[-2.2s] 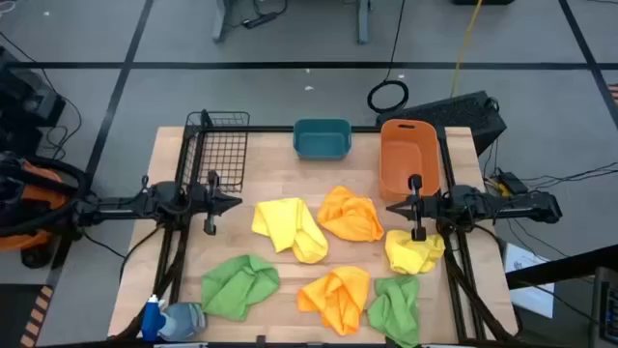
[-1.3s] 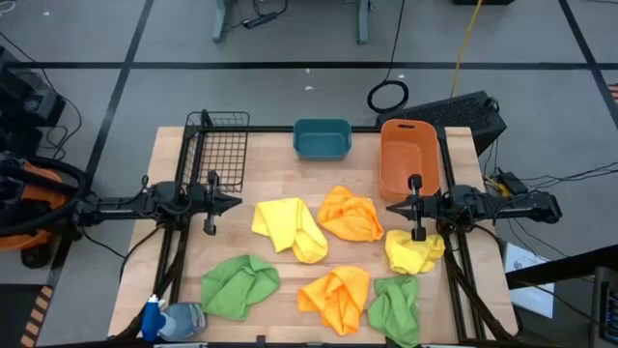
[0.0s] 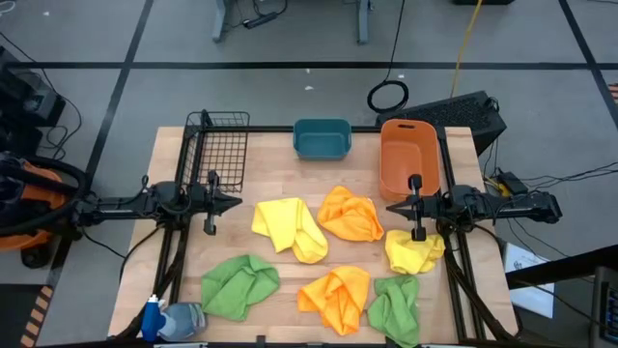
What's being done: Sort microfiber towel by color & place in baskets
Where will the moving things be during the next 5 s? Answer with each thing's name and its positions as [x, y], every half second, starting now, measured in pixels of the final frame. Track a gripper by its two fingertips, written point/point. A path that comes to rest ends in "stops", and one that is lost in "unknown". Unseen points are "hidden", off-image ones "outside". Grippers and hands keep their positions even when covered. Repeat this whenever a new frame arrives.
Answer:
robot's left gripper: [242, 201]/[242, 202] [242, 201]/[242, 202] [242, 201]/[242, 202] [242, 201]/[242, 202] [242, 201]/[242, 201] [241, 192]/[241, 192] [228, 191]/[228, 191] [201, 177]/[201, 177] [226, 191]/[226, 191] [253, 198]/[252, 199] [283, 233]/[283, 234]

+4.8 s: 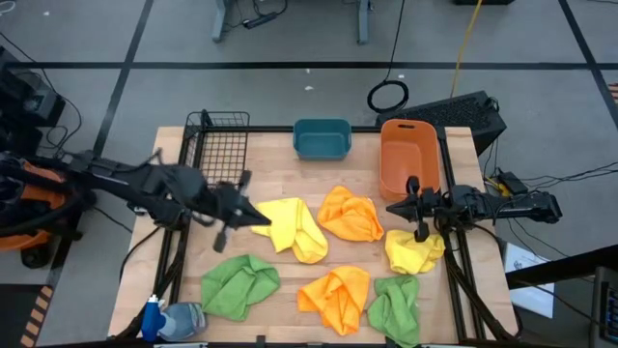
orange microfiber towel: [337, 299] [337, 299] [337, 299] [337, 299] [337, 299] [337, 299] [337, 299] [337, 299] [339, 298] [342, 292] [343, 285]
robot's left gripper: [274, 223]/[274, 223] [288, 241]/[288, 241] [299, 246]/[299, 247] [299, 250]/[299, 251] [300, 258]/[300, 258] [303, 268]/[303, 268] [317, 282]/[316, 287] [326, 284]/[324, 297] [327, 277]/[324, 296] [327, 280]/[326, 286] [333, 282]/[333, 283]
robot's right gripper: [386, 209]/[386, 209] [391, 206]/[391, 206] [383, 203]/[383, 203] [364, 224]/[364, 224] [352, 253]/[352, 253] stops

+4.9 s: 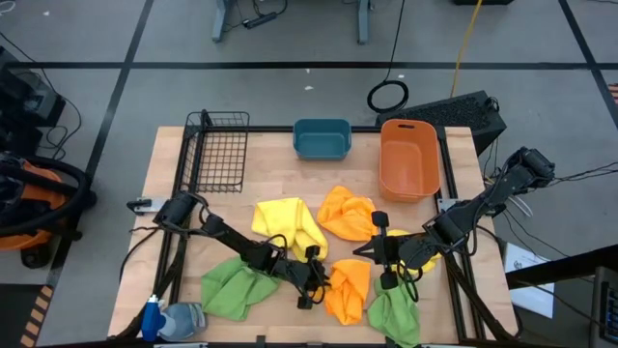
orange microfiber towel: [345, 290] [337, 265] [331, 247] [323, 243] [321, 245] [324, 251] stops
robot's left gripper: [331, 282]/[331, 284] [326, 260]/[326, 261] [321, 244]/[321, 245] [322, 243]/[322, 244] [322, 251]/[321, 267] [301, 249]/[303, 273] [312, 244]/[315, 266] [307, 228]/[315, 255] [304, 240]/[310, 269] [309, 234]/[315, 264] [316, 233]/[319, 263]
robot's right gripper: [354, 253]/[354, 253] [352, 249]/[352, 246] [340, 247]/[345, 222] [322, 248]/[325, 222] [322, 239]/[322, 238] stops

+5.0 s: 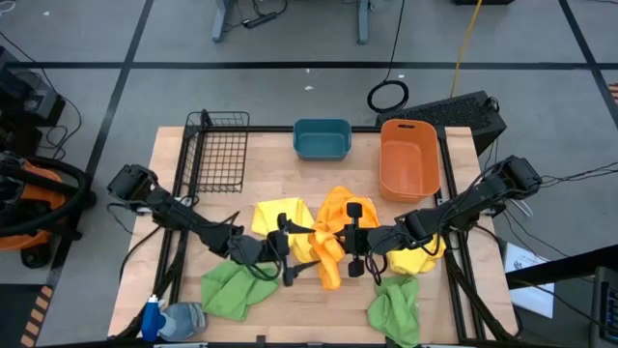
orange microfiber towel: [327, 254] [327, 254] [328, 254] [324, 249] [314, 236] [285, 198] [232, 140] [222, 141] [219, 161] stops
robot's left gripper: [316, 233]/[319, 263] [314, 234]/[318, 266] [325, 234]/[325, 263] [325, 242]/[325, 245] [321, 237]/[321, 239] [278, 188]/[279, 189] [222, 131]/[223, 131] [213, 131]/[215, 132] [213, 140]/[226, 146] [232, 154]/[245, 165] [275, 189]/[283, 206]
robot's right gripper: [325, 239]/[325, 238] [325, 239]/[325, 238] [325, 239]/[325, 238] [325, 240]/[325, 237] [332, 244]/[334, 227] [334, 243]/[336, 224] [334, 243]/[336, 224] [334, 243]/[336, 224] [336, 243]/[337, 224] [338, 242]/[340, 224] [342, 231]/[348, 215]

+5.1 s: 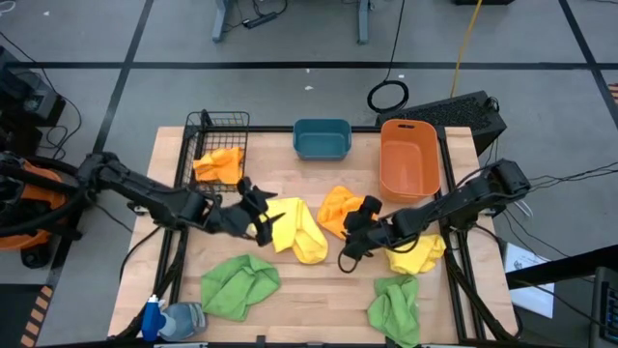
orange microfiber towel: [348, 215] [346, 205] [338, 204] [330, 223] [336, 240] [335, 267] [326, 268] [326, 238] [314, 245] [302, 252] [293, 253]
robot's left gripper: [279, 194]/[286, 213] [298, 223]/[302, 243] [299, 223]/[303, 243] [299, 223]/[303, 243] [308, 237]/[309, 259] [303, 269]/[298, 292] [312, 269]/[308, 291] [294, 264]/[292, 287] [289, 261]/[289, 284] [285, 239]/[291, 260] [293, 250]/[296, 273]
robot's right gripper: [342, 231]/[349, 215] [346, 220]/[354, 204] [343, 221]/[343, 220] [338, 228]/[338, 227] [342, 250]/[342, 249] [343, 276]/[343, 275] [330, 278]/[330, 278] [328, 239]/[328, 238] [319, 244]/[319, 243] [309, 258]/[308, 257] [296, 259]/[296, 258]

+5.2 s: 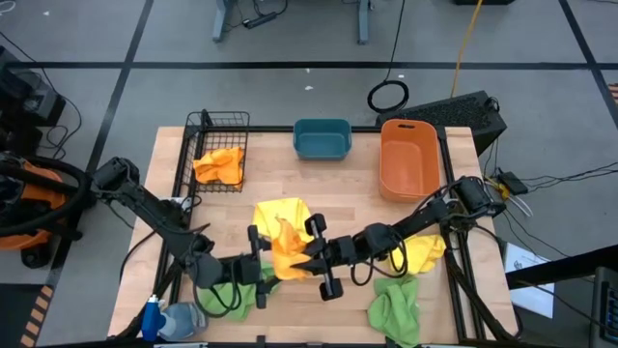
orange microfiber towel: [291, 252] [290, 260] [283, 243] [247, 181] [213, 141] [219, 147] [220, 150] [221, 152] stops
robot's left gripper: [294, 248]/[297, 271] [299, 267]/[299, 269] [283, 246]/[283, 247] [254, 182]/[255, 183] [216, 138]/[217, 138] [212, 138]/[221, 144] [213, 139]/[226, 148] [247, 162]/[257, 174] [281, 203]/[284, 218] [287, 222]/[290, 238] [281, 223]/[284, 238]
robot's right gripper: [290, 261]/[290, 259] [287, 265]/[286, 260] [292, 255]/[296, 235] [315, 236]/[321, 218] [319, 236]/[323, 221] [320, 235]/[324, 222] [321, 235]/[325, 222] [321, 248]/[323, 234] [311, 249]/[313, 234] [319, 244]/[320, 230] [330, 241]/[331, 227]

